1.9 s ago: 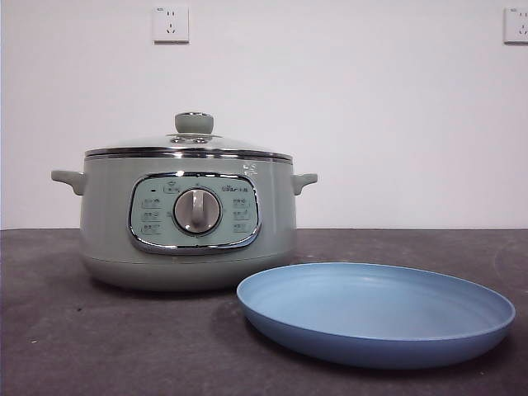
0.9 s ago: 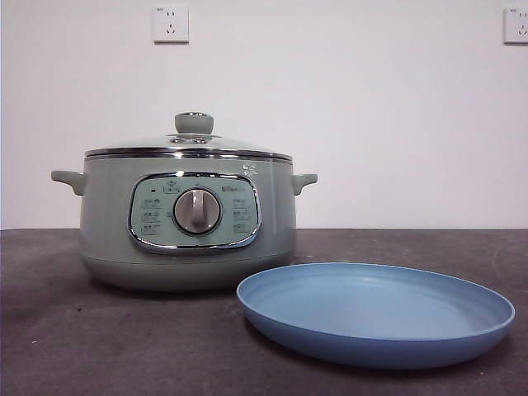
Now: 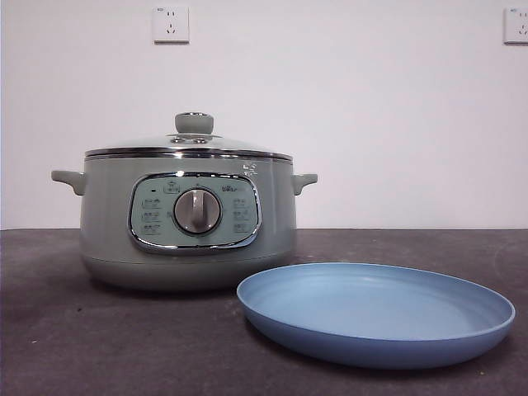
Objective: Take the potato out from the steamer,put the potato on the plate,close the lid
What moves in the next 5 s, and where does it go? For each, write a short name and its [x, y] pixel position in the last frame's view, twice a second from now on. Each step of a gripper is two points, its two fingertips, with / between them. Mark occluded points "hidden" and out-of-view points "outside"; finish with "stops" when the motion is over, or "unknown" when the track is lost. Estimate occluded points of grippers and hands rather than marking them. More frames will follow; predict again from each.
glass lid with knob: [189, 140] [189, 140] [189, 140] [189, 140] [189, 140] [189, 140] [189, 140] [190, 140] [188, 136] [167, 53] [87, 0]
left gripper: outside outside outside [125, 40]/[172, 10] [153, 75]/[201, 54] [169, 108]/[218, 94] [182, 131]/[228, 123] [184, 132]/[219, 126] [182, 127]/[212, 123] [157, 35]/[192, 26] outside

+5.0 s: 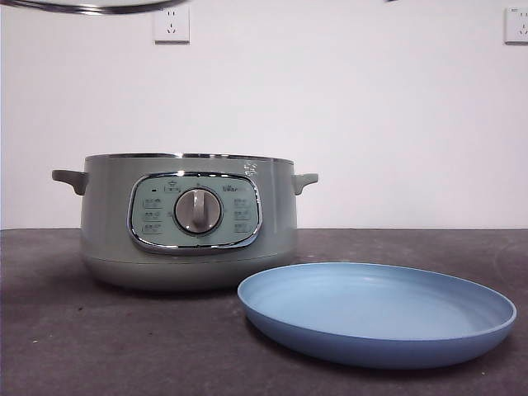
glass lid with knob: [87, 0] hidden hidden hidden hidden hidden hidden hidden [103, 15] [144, 68] [182, 121]
orange-brown potato: hidden hidden hidden hidden [233, 49] [327, 38] [375, 207] [392, 272] [399, 280] stops
left gripper: outside outside outside outside outside outside outside outside outside [161, 85]/[195, 79] [174, 109]/[206, 104]
right gripper: outside [219, 20]/[274, 60] [151, 129]/[225, 151] [159, 195]/[236, 204] [194, 69]/[252, 81] [289, 26]/[356, 34] [333, 202]/[397, 191] [351, 266]/[412, 257] [357, 223]/[430, 226] [407, 76]/[488, 109] [450, 5]/[526, 46]

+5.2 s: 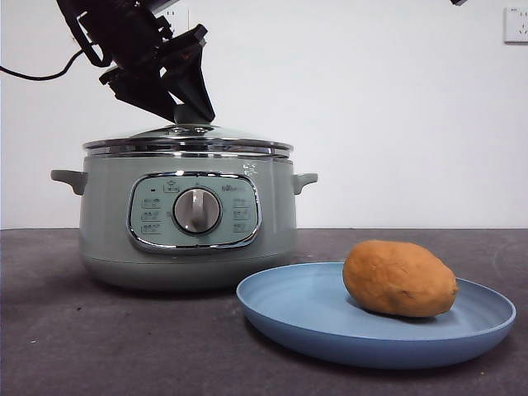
left gripper: [182, 124]/[213, 120] [182, 128]/[212, 124] [182, 130]/[212, 126] [153, 85]/[203, 70] outside outside outside outside outside outside outside
right gripper: [456, 5]/[526, 41] [456, 5]/[526, 41] [456, 5]/[526, 41] [456, 4]/[526, 41] [470, 0]/[512, 63] [464, 0]/[489, 29] [462, 0]/[483, 21] stops

